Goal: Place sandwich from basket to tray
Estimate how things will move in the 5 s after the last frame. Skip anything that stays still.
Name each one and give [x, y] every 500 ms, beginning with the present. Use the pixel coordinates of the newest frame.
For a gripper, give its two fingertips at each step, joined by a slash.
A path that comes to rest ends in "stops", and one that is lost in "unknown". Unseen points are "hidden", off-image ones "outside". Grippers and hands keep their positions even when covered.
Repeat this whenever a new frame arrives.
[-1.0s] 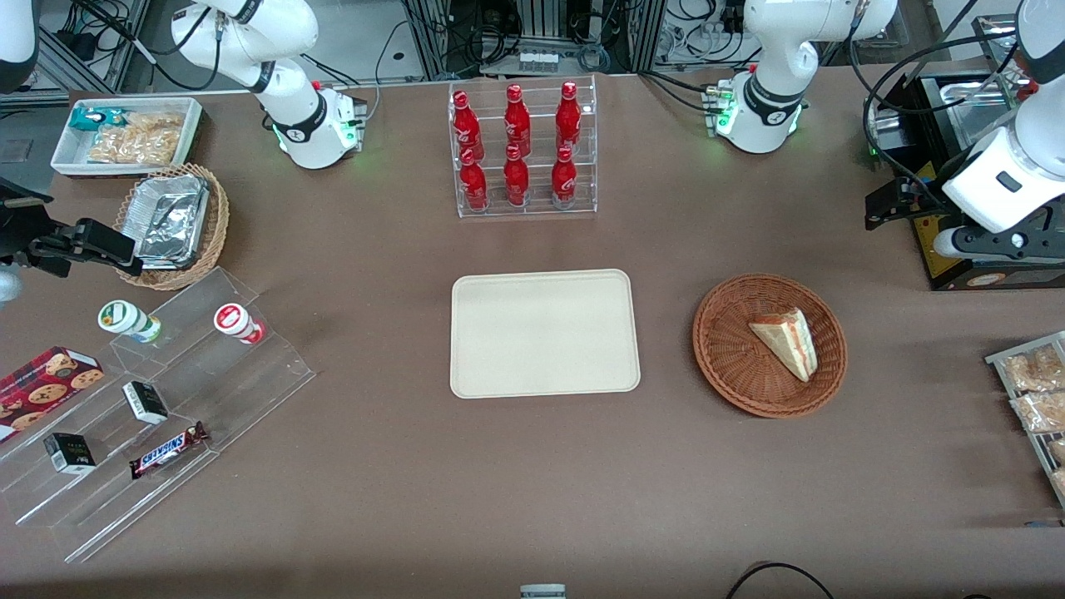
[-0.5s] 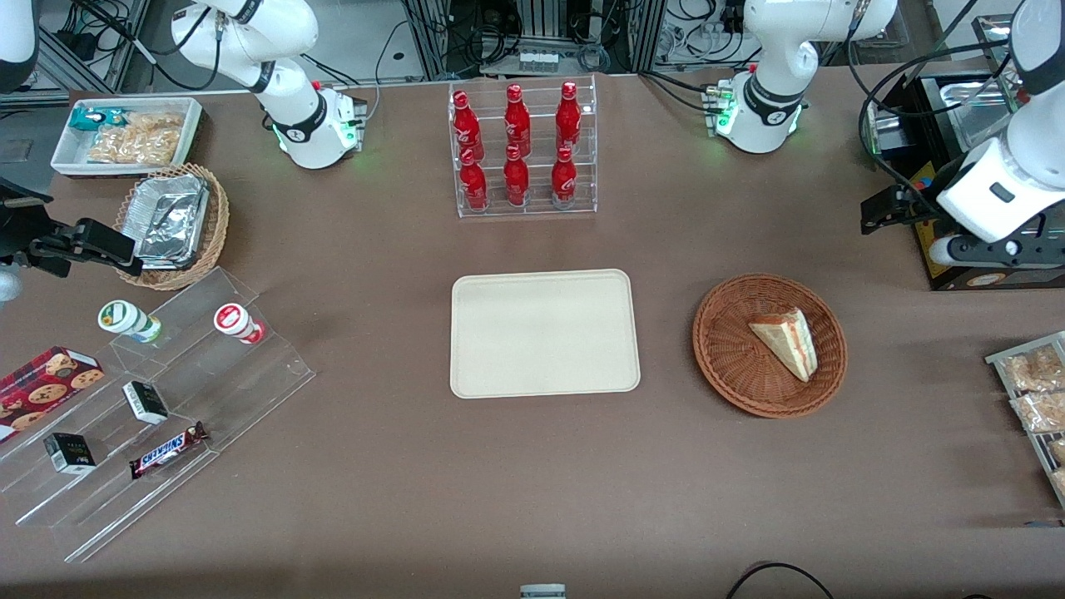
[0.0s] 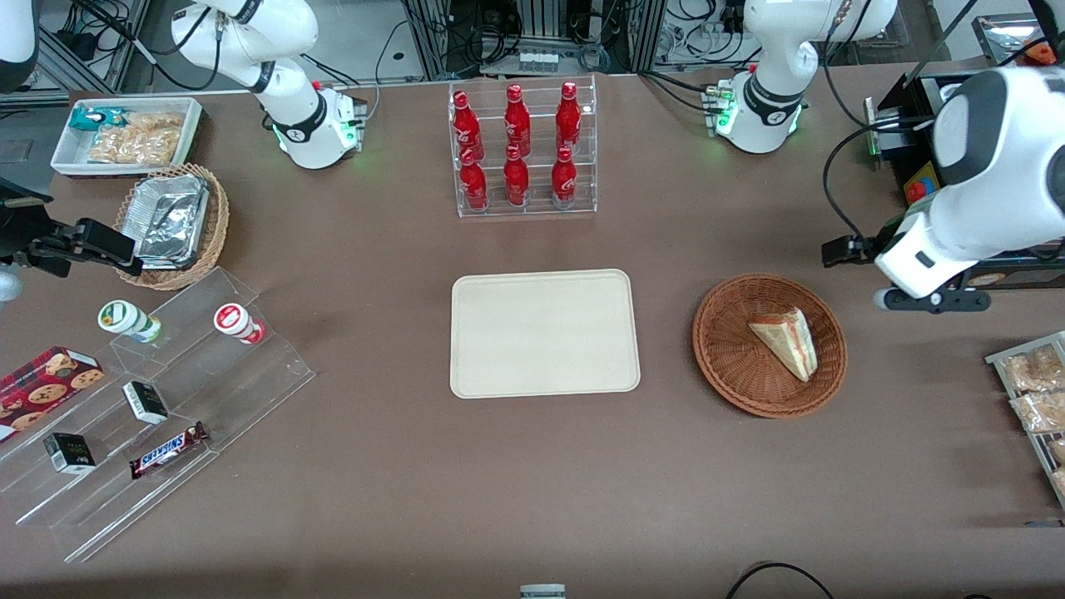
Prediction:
triangular sandwich: [789, 341] [789, 341] [789, 341] [789, 341] [789, 341] [789, 340] [779, 336] [699, 336] [618, 336] [557, 336] [554, 338]
gripper: [828, 262]/[885, 262] [801, 292]/[851, 289] [793, 311]/[834, 294] [789, 340]/[820, 313] [772, 342]/[803, 315] [774, 335]/[793, 324] [786, 317]/[793, 314] [716, 318]/[724, 318] [606, 317]/[614, 316] [551, 318]/[558, 317] [547, 320]/[559, 319]

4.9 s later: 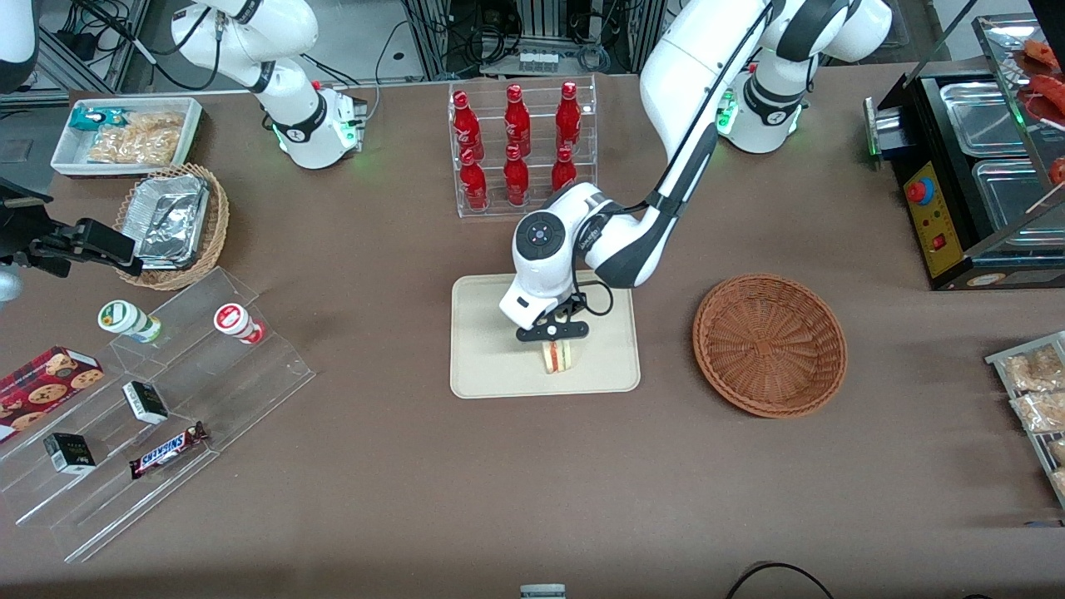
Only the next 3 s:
gripper: [549, 320]/[557, 319] [526, 324]/[565, 319] [556, 323]/[604, 309] [662, 339]/[712, 323] [759, 312]/[813, 301] [841, 258]/[900, 250] [872, 242]/[936, 238]

